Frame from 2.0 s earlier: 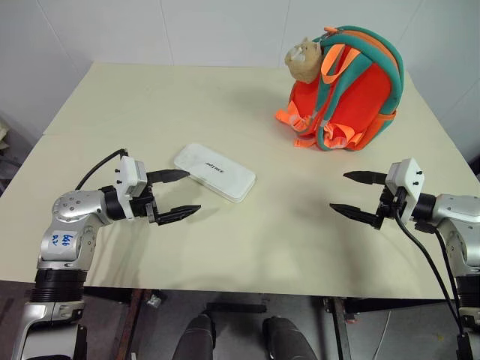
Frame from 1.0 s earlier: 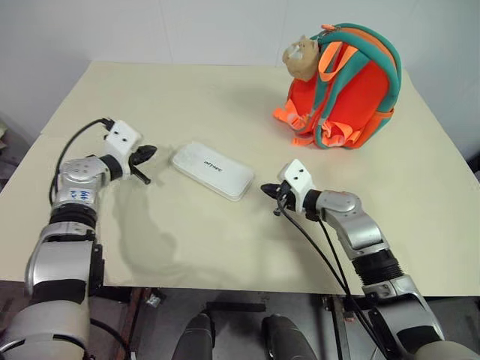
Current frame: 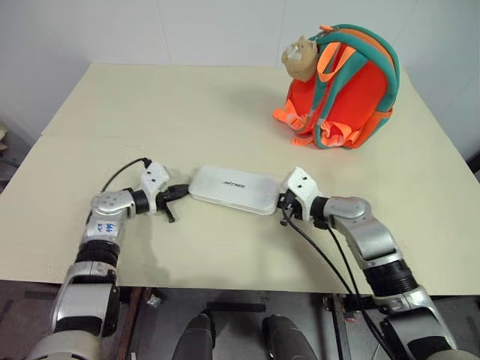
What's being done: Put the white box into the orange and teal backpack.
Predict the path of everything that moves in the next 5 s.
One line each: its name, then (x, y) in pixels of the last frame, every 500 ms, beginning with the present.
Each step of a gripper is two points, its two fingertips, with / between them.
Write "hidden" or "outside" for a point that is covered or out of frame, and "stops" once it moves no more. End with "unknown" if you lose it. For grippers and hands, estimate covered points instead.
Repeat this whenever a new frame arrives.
white box: (235, 190) (262, 205) (270, 208) (270, 208) (270, 208) (276, 211) (277, 211) (277, 211) (277, 211) (270, 211) (265, 206)
left gripper: (191, 187)/(189, 191) (214, 203)/(213, 206) (223, 209)/(223, 211) (215, 199)/(214, 202) (224, 198)/(223, 202) (230, 207)/(229, 209) (211, 195)/(216, 201) (232, 204)/(237, 207) (239, 214)/(246, 214) (248, 208)/(257, 205) (241, 205)/(248, 203)
right gripper: (270, 196)/(269, 200) (309, 210)/(308, 212) (329, 212)/(327, 214) (318, 208)/(317, 210) (314, 206)/(313, 209) (322, 206)/(321, 209) (335, 206)/(327, 217) (311, 209)/(306, 211) (310, 213)/(305, 215) (316, 214)/(300, 227) (323, 202)/(306, 216)

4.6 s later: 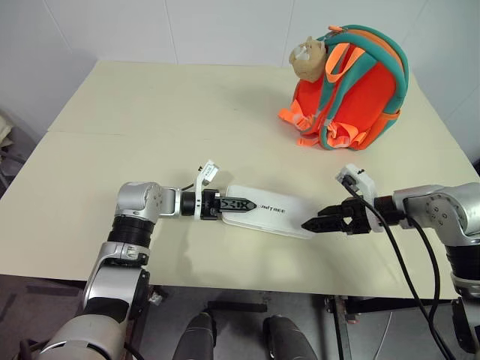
white box: (270, 211) (263, 204) (256, 197) (232, 190) (223, 194) (219, 193) (219, 192) (218, 191) (219, 189) (219, 188) (214, 189)
orange and teal backpack: (346, 89) (346, 89) (346, 89) (340, 87) (332, 85) (324, 84) (321, 83) (324, 83) (330, 84) (327, 86) (324, 86)
beige plush keychain: (303, 61) (303, 61) (303, 61) (298, 59) (289, 55) (280, 54) (277, 53) (281, 53) (288, 56) (283, 62) (281, 60)
left gripper: (248, 208)/(257, 205) (239, 204)/(245, 202) (229, 201)/(234, 199) (209, 198)/(212, 195) (202, 204)/(205, 201) (200, 204)/(203, 202) (200, 203)/(203, 201) (199, 203)/(202, 200) (200, 200)/(203, 198) (200, 200)/(203, 198) (196, 201)/(199, 199)
right gripper: (317, 214)/(301, 227) (325, 199)/(307, 213) (333, 185)/(314, 199) (336, 133)/(315, 144) (317, 103)/(297, 110) (304, 101)/(293, 107) (298, 102)/(290, 106) (304, 102)/(298, 105) (321, 106)/(313, 108) (338, 107)/(320, 111) (343, 106)/(323, 110)

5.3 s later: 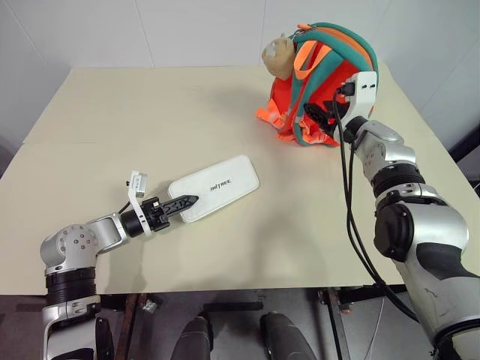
white box: (214, 188) (207, 192) (206, 192) (206, 193) (206, 193) (206, 193) (205, 193) (209, 189) (216, 178) (205, 179) (204, 165)
orange and teal backpack: (323, 85) (320, 85) (319, 85) (317, 85) (317, 85) (317, 85) (315, 85) (335, 84) (327, 121) (342, 164) (351, 191)
beige plush keychain: (280, 57) (277, 56) (275, 56) (273, 56) (273, 56) (274, 56) (270, 58) (295, 46) (276, 121) (300, 157) (319, 187)
left gripper: (196, 200)/(199, 197) (189, 204)/(192, 202) (188, 204)/(191, 202) (188, 205)/(191, 203) (188, 205)/(191, 203) (189, 206)/(192, 204) (188, 206)/(191, 204) (192, 202)/(195, 200) (198, 190)/(201, 187) (187, 192)/(190, 190) (182, 182)/(184, 180)
right gripper: (324, 102)/(304, 106) (321, 95)/(302, 98) (303, 97)/(281, 103) (300, 99)/(274, 109) (300, 97)/(275, 104) (299, 94)/(280, 98) (287, 95)/(282, 98) (318, 87)/(313, 89) (329, 154)/(323, 154) (360, 199)/(355, 199) (380, 229)/(375, 230)

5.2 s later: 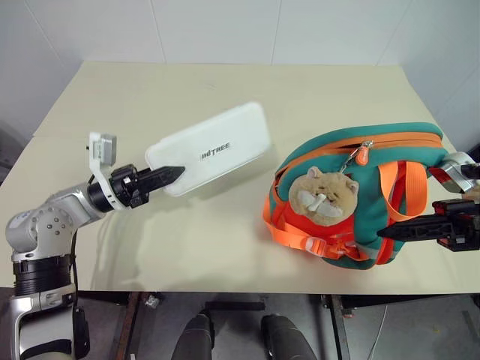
white box: (209, 149) (247, 124) (261, 123) (251, 134) (255, 153) (294, 157) hidden hidden hidden hidden hidden
orange and teal backpack: (351, 193) (347, 192) (344, 189) (342, 184) (341, 184) (342, 183) (343, 182) (334, 179) (333, 177) stops
beige plush keychain: (323, 196) (314, 194) (307, 187) (304, 180) (306, 184) (307, 185) (294, 172) (291, 170) (292, 170) (319, 178) (307, 177)
left gripper: (182, 170)/(185, 168) (204, 152)/(208, 150) (215, 147)/(219, 151) (213, 147)/(215, 160) (222, 147)/(221, 166) (276, 151)/(270, 168) (307, 158)/(297, 177) (312, 134)/(296, 170) (275, 126)/(268, 168) (297, 138)/(283, 187) (302, 146)/(287, 198)
right gripper: (381, 232)/(376, 233) (370, 230)/(365, 231) (364, 227)/(359, 229) (361, 224)/(355, 224) (356, 222)/(350, 223) (348, 219)/(343, 220) (338, 217)/(333, 218) (332, 214)/(327, 215) (329, 212)/(324, 212) stops

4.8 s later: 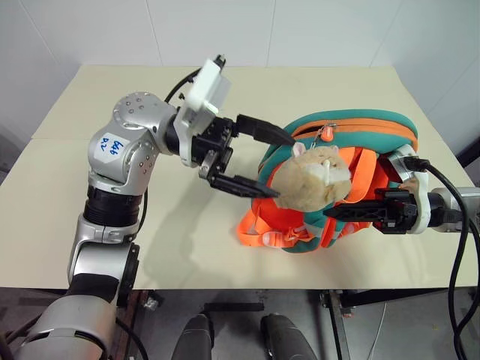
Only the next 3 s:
orange and teal backpack: (331, 178) (329, 178) (326, 179) (322, 178) (324, 180) (321, 176) (330, 179)
beige plush keychain: (311, 178) (301, 176) (278, 159) (229, 152) (231, 189) (218, 208) (234, 199)
left gripper: (296, 142)/(281, 195) (310, 151)/(297, 202) (281, 143)/(273, 177) (232, 142)/(228, 163) (237, 181)/(235, 197) (219, 195)/(219, 222) (205, 212)/(208, 246)
right gripper: (328, 212)/(323, 213) (325, 211)/(319, 212) (323, 213)/(318, 214) (321, 216)/(316, 216) (321, 218)/(316, 219) (316, 209)/(311, 211) (357, 202)/(343, 227)

